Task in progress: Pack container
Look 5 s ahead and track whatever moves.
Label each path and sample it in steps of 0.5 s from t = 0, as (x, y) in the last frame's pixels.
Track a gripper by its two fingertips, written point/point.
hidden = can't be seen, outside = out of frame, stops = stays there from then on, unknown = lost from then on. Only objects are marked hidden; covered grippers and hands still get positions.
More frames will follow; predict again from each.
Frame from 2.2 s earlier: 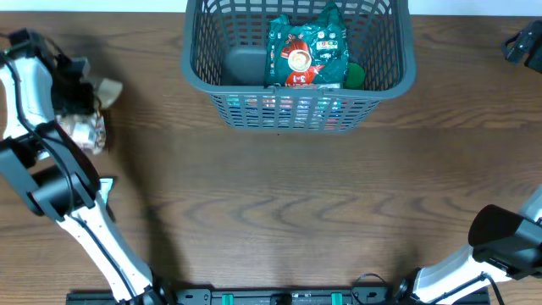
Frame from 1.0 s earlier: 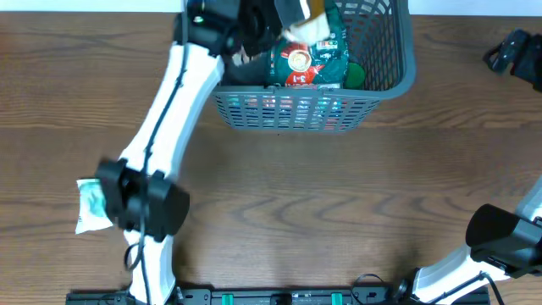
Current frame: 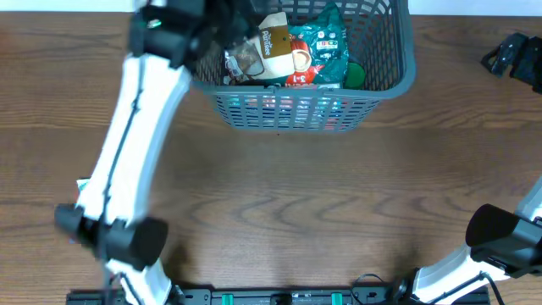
small light teal packet: (94, 205) (94, 205) (94, 205) (94, 205) (94, 205) (96, 204) (98, 203) (131, 153) (185, 71) (222, 33) (236, 60)
robot's left gripper: outside/(244, 11) (19, 81)/(89, 84) (26, 173)/(88, 156) (78, 197)/(127, 184) (69, 202)/(112, 184) (74, 198)/(115, 187) (90, 200)/(112, 195) (112, 195)/(115, 194) (132, 44)/(136, 44) (253, 3)/(255, 7) (257, 42)/(264, 64)

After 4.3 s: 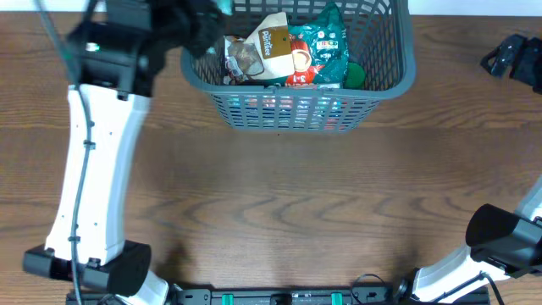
small light teal packet: (217, 22) (230, 49) (244, 76) stops
robot's left gripper: outside/(223, 2) (261, 45)/(262, 49) (253, 33)/(265, 70) outside/(191, 29) (77, 56)/(141, 73) (107, 137)/(162, 148) (120, 159)/(171, 169) stops
robot's right gripper: (492, 64)/(540, 84) (491, 68)/(539, 88) (491, 68)/(539, 88) (496, 47)/outside (442, 38)/(495, 43) (437, 96)/(495, 100) (393, 181)/(442, 179) (388, 205)/(435, 203) (390, 204)/(437, 202) (377, 187)/(423, 179) (366, 179)/(411, 167)

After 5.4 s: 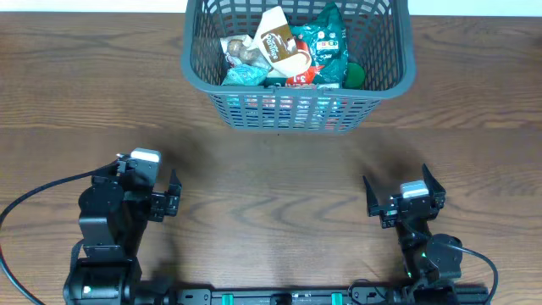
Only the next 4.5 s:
robot's left gripper: (121, 161)/(171, 170) (121, 161)/(171, 170) (121, 161)/(171, 171) (150, 177)/(195, 196) (163, 176)/(205, 196) (153, 173)/(197, 188) (137, 176)/(183, 182) stops

